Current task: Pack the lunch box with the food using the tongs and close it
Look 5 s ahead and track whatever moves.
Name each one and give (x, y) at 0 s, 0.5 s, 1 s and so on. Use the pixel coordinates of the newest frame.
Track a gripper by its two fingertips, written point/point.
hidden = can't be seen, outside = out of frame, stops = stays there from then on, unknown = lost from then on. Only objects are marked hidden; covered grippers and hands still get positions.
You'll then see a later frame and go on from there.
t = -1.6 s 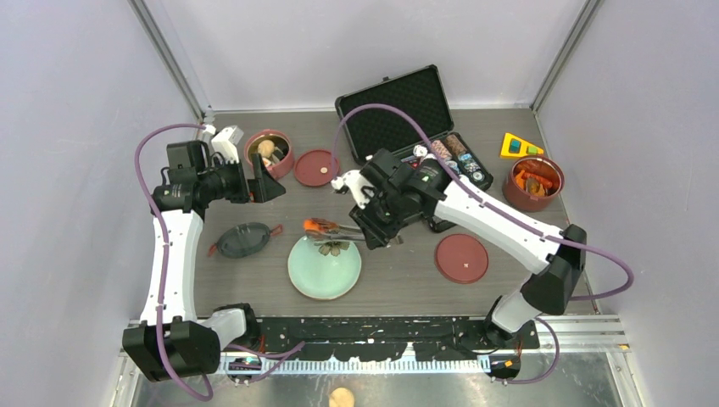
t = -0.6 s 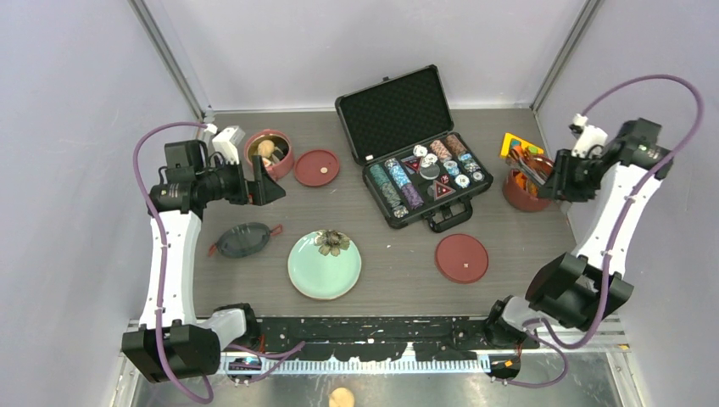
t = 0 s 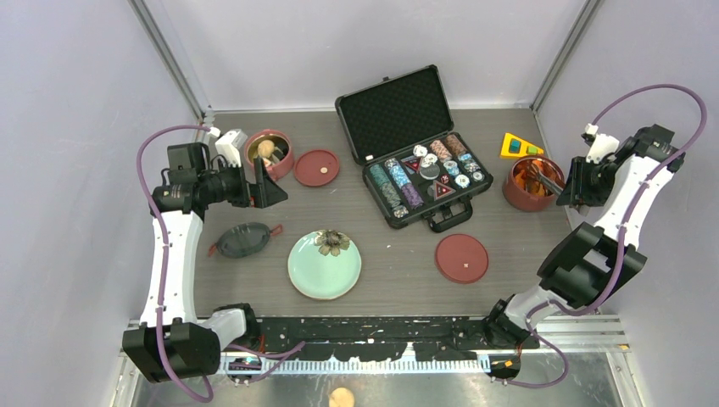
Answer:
metal tongs: (556, 188) (557, 186) (558, 185) (488, 167) (398, 190) (353, 238) (342, 260) (339, 263) (335, 261) (326, 256) (302, 260)
mint green plate: (325, 264) (325, 264) (325, 264) (325, 264) (325, 264) (325, 264) (325, 264) (325, 264) (324, 265) (313, 265) (289, 265)
robot's left gripper: (261, 192)/(286, 194) (262, 192)/(286, 194) (262, 192)/(286, 194) (263, 192)/(287, 194) (259, 192)/(284, 191) (251, 189)/(276, 184) (251, 189)/(276, 184) (251, 189)/(276, 188) (249, 192)/(275, 192) (247, 189)/(273, 189) (245, 186)/(271, 185)
robot's right gripper: (560, 203)/(570, 204) (560, 205)/(571, 206) (561, 201)/(574, 203) (523, 177)/(533, 175) (415, 208)/(420, 201) (366, 253)/(369, 244) (365, 269)/(367, 261) (366, 274)/(367, 269) (363, 271)/(364, 264) (353, 264)/(353, 256) (328, 268)/(328, 259)

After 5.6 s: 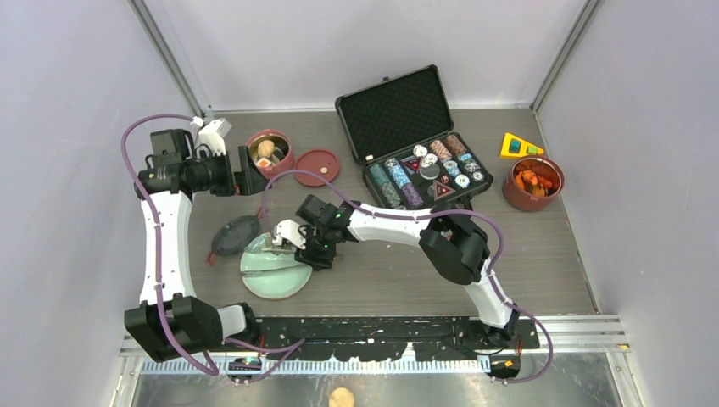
round red lid: hidden (462, 257) (462, 257) (462, 257) (462, 257) (462, 257) (462, 257) (461, 257) (453, 248) (423, 223) (404, 219)
robot's left gripper: (244, 184)/(270, 183) (244, 184)/(271, 183) (245, 185)/(271, 183) (251, 183)/(278, 188) (282, 188)/(306, 202) (287, 193)/(311, 207) (287, 194)/(311, 208) (286, 193)/(310, 207) (286, 188)/(309, 206) (326, 184)/(334, 224) (381, 212)/(374, 232)
robot's right gripper: (316, 269)/(316, 256) (317, 267)/(318, 248) (327, 244)/(333, 223) (380, 188)/(394, 173) (469, 227)/(485, 218) (473, 272)/(481, 263) (465, 269)/(473, 259) (464, 268)/(467, 264) (458, 253)/(458, 253) (426, 221)/(426, 221) (408, 224)/(408, 224)

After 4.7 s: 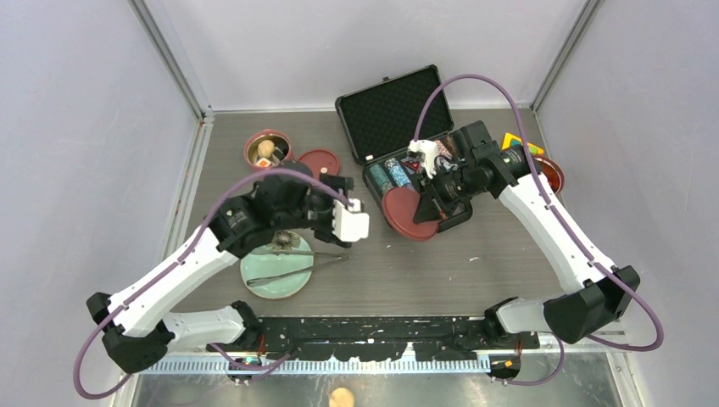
round red lid: (410, 212) (403, 222) (400, 227) (398, 232) (399, 232) (399, 231) (395, 233) (394, 235) (387, 228) (370, 215) (367, 211)
robot's left gripper: (353, 187)/(352, 222) (387, 228)/(379, 242) (394, 220)/(389, 228) (392, 219)/(387, 226) (386, 221)/(377, 230) (384, 225)/(375, 235) (387, 225)/(384, 228) (382, 222)/(381, 224) (366, 199)/(366, 201) (347, 196)/(348, 198) (346, 197)/(347, 198)
robot's right gripper: (416, 219)/(416, 219) (405, 225)/(405, 225) (399, 231)/(399, 231) (399, 231)/(399, 231) (400, 233)/(400, 233) (397, 230)/(397, 230) (396, 231)/(396, 231) (409, 212)/(418, 205) (520, 174)/(537, 172) (535, 181)/(544, 179) (521, 190)/(530, 188)

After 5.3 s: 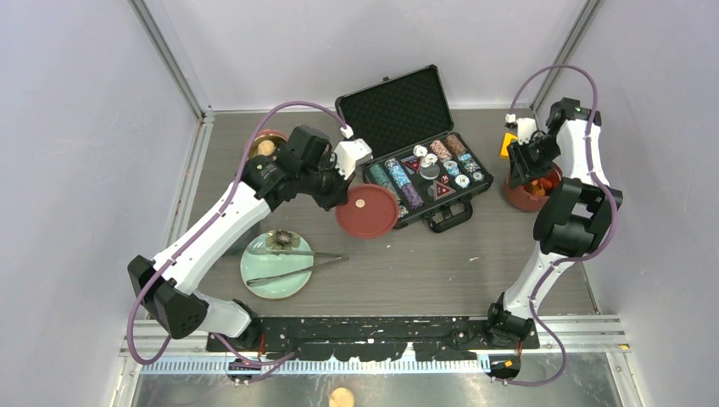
orange food piece: hidden hidden hidden hidden (470, 250) (470, 250) (469, 249) (432, 246) (388, 254) hidden hidden
round red lid: (367, 211) (365, 214) (363, 211) (350, 202) (330, 185) (323, 181) (326, 183) (326, 184) (336, 195) (358, 228) (371, 247)
red lunch box container: (534, 183) (534, 183) (529, 194) (491, 241) (477, 254) (477, 254) (477, 253) (439, 252) (394, 258) (388, 258) (385, 257)
robot's left gripper: (345, 197)/(346, 198) (343, 200)/(344, 201) (341, 198)/(342, 199) (329, 192)/(330, 193) (305, 182)/(306, 182) (297, 179)/(298, 179) (300, 181)/(301, 181) (300, 182)/(302, 183) (307, 185)/(308, 186) (338, 219)/(339, 220) (349, 234)/(350, 235)
robot's right gripper: (511, 187)/(520, 184) (511, 188)/(520, 184) (510, 201)/(512, 200) (482, 244)/(484, 242) (441, 268)/(442, 264) (464, 236)/(472, 226) (524, 252)/(532, 236) (475, 265)/(475, 243) (422, 272)/(420, 249) (420, 222)/(431, 205) (405, 231)/(416, 219)

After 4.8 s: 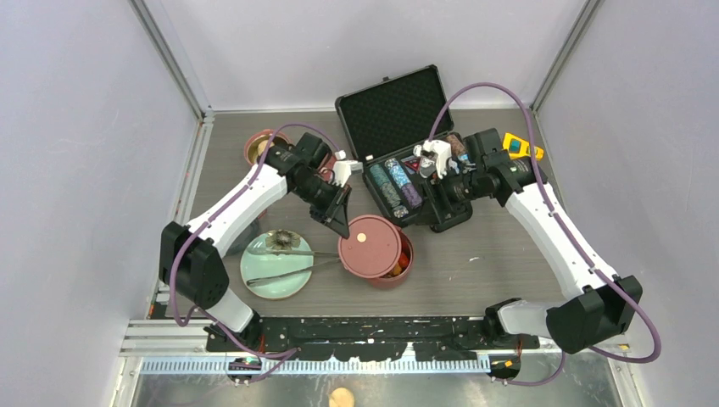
round red lid: (370, 246) (373, 248) (375, 248) (384, 250) stops
robot's left gripper: (347, 234)/(348, 235) (350, 237)/(351, 237) (353, 236)/(354, 237) (344, 230)/(358, 234) (327, 211)/(345, 219) (327, 214)/(345, 222) (327, 214)/(345, 222) (342, 222)/(355, 241) (375, 244)/(379, 261) (372, 245)/(375, 261) (367, 241)/(372, 277)
robot's right gripper: (416, 222)/(428, 210) (399, 236)/(409, 223) (396, 230)/(401, 223) (403, 228)/(403, 227) (405, 233)/(406, 232) (404, 233)/(404, 232) (401, 235)/(405, 231) (410, 224)/(418, 218) (401, 229)/(405, 226) (403, 239)/(407, 236) (397, 212)/(405, 207)

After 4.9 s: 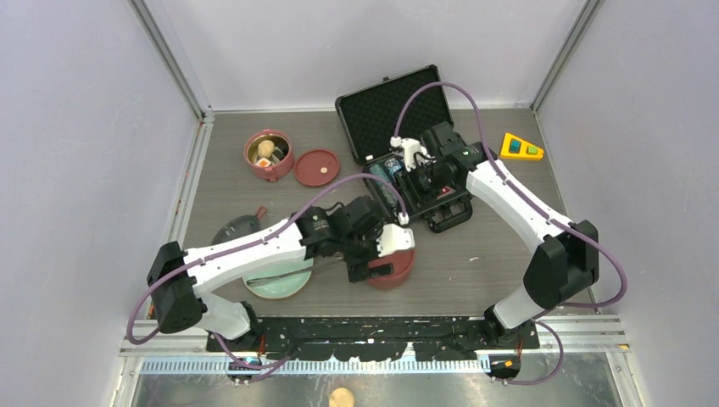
round red lid: (385, 253) (385, 253) (384, 253) (385, 252) (386, 251) (387, 251) (389, 249) (398, 246) stops
red lunch box container: (385, 256) (385, 256) (384, 256) (385, 256) (386, 255) (387, 254) (389, 253) (398, 249) stops
robot's left gripper: (366, 240)/(371, 274) (377, 250)/(378, 288) (365, 244)/(365, 280) (344, 229)/(350, 263) (343, 213)/(354, 244) (347, 216)/(357, 245) (348, 248)/(353, 269) (363, 243)/(369, 255) (339, 214)/(355, 233) (296, 199)/(318, 210) (295, 199)/(318, 210)
robot's right gripper: (398, 213)/(406, 208) (391, 209)/(394, 208) (394, 229)/(396, 228) (410, 235)/(412, 234) (420, 247)/(422, 247) (432, 239)/(437, 236) (442, 234)/(449, 229) (448, 233)/(454, 229) (402, 237)/(410, 224) (388, 254)/(394, 238) (384, 255)/(390, 239)

